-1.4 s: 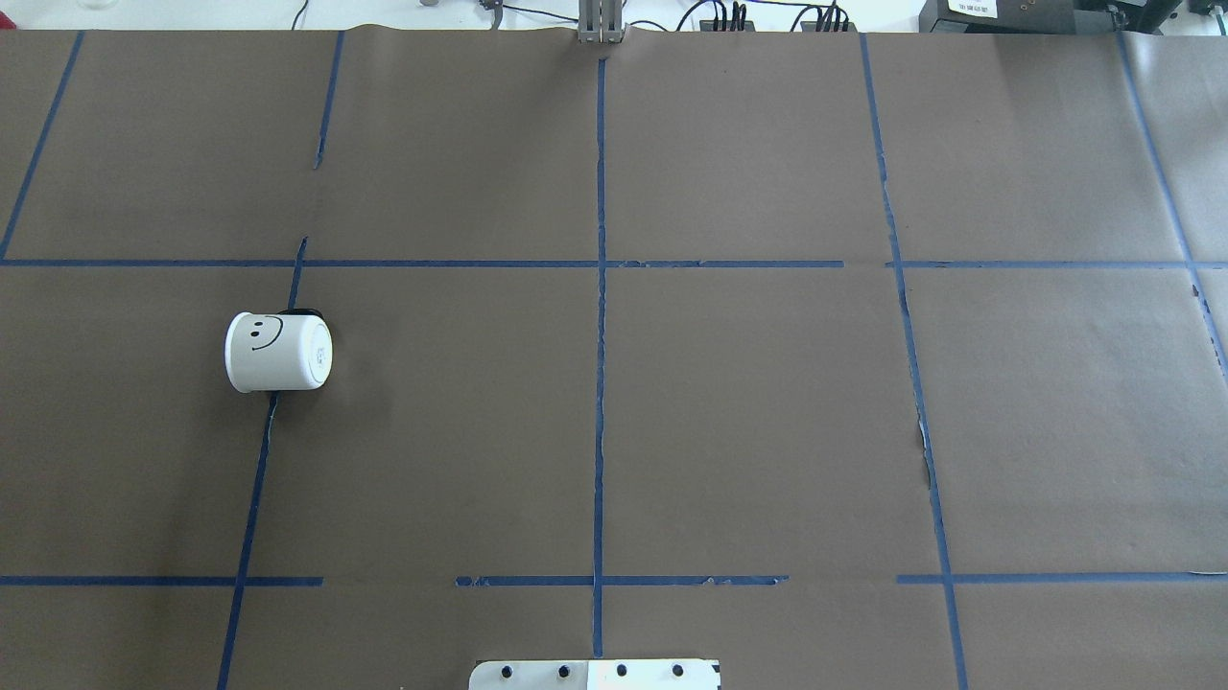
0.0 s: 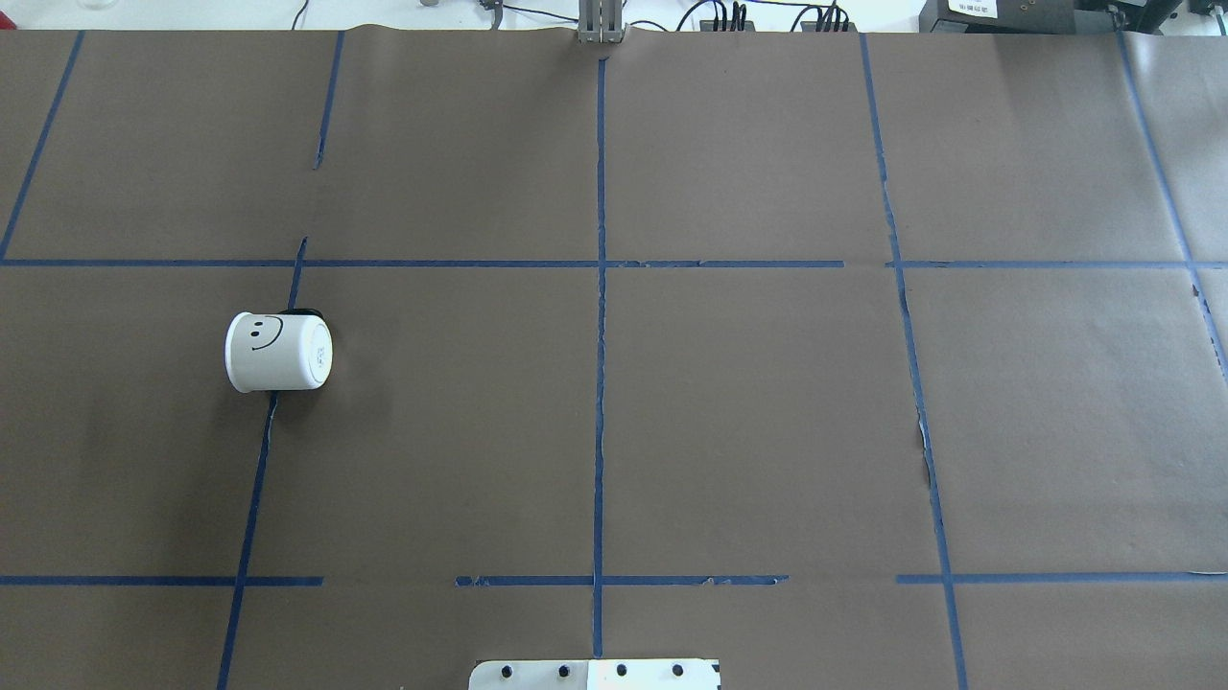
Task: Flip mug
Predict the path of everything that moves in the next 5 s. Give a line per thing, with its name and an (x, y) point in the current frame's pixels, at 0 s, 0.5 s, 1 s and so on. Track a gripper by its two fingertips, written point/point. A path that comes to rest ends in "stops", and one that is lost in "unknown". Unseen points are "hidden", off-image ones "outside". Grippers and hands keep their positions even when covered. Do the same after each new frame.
white smiley mug: (278, 351) (278, 351) (278, 351) (278, 351) (282, 350) (305, 346) (355, 323) (411, 296) (480, 313) (549, 335) (577, 348)
robot's left gripper: outside (27, 281)/(72, 265) (140, 312)/(165, 290) (228, 327)/(241, 304) (260, 339)/(268, 323) (299, 341)/(299, 338) (338, 292)/(338, 290) (422, 275)/(424, 272) (517, 261)/(521, 258) (592, 314)/(596, 312) (610, 351)/(620, 345)

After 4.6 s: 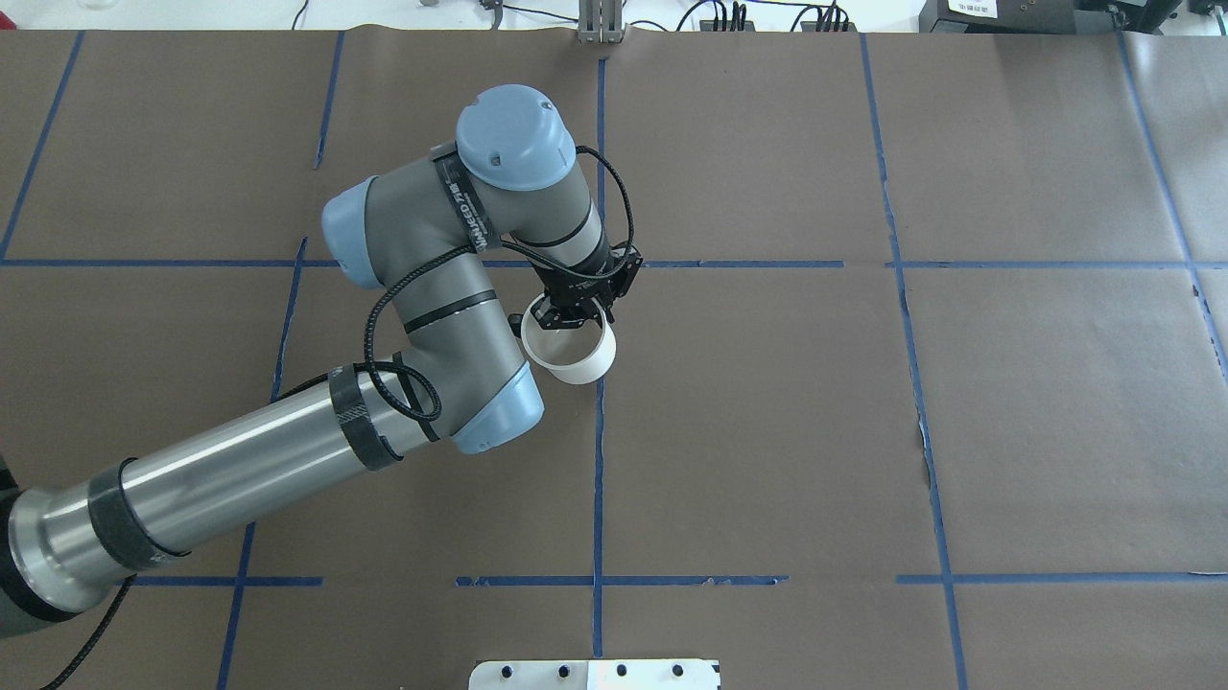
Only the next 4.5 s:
white smiley mug: (568, 341) (581, 351) (593, 360) stops
robot's left gripper: (603, 329)/(606, 326) (606, 357)/(628, 343) (546, 325)/(617, 288) (270, 244)/(352, 234) outside outside outside stops

